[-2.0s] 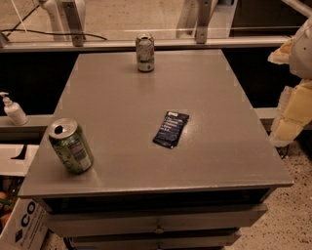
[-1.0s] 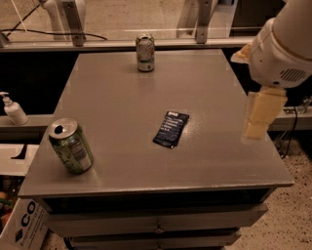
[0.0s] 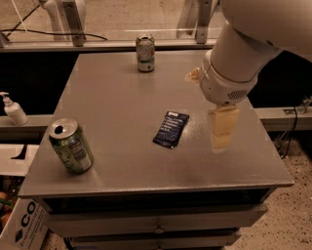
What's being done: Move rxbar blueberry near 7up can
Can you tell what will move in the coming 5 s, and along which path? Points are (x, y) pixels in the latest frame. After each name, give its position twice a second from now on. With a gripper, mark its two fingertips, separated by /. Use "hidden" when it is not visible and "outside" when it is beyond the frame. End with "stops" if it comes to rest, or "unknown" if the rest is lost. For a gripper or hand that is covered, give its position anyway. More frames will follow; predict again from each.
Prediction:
robot gripper: (186, 78)/(218, 150) (180, 79)/(218, 148) (175, 80)/(217, 145) (160, 89)/(208, 138) (151, 91)/(202, 132) (152, 95)/(203, 135) (154, 99)/(204, 139) (154, 103)/(203, 141) (158, 107)/(202, 142) (166, 115)/(196, 139) (172, 117)/(188, 131)

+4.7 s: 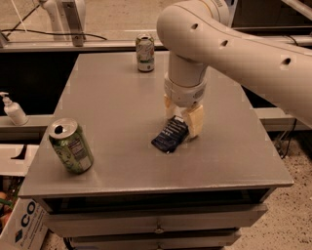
dark blue rxbar blueberry: (172, 134) (167, 128) (167, 118) (170, 107) (180, 110) (194, 95) (196, 83) (190, 73) (180, 65) (171, 59) (166, 57)
robot gripper: (170, 118)/(192, 136) (173, 116)/(187, 129) (176, 108)/(186, 119) (179, 97)/(189, 107) (184, 93)/(188, 96) (200, 81)/(204, 83) (204, 70)/(207, 72) (199, 60)/(202, 63) (188, 53)/(192, 55) (180, 47)/(183, 50) (175, 46)/(178, 48)

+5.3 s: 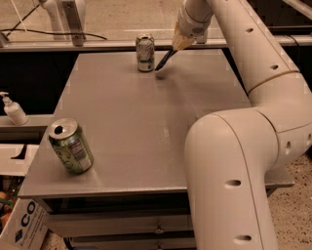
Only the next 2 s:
dark blue rxbar blueberry: (166, 59) (165, 63) (163, 71) stops
robot gripper: (173, 48)/(176, 50) (171, 48)/(176, 55) (169, 43)/(176, 62) (169, 27)/(181, 71) (175, 20)/(187, 69)

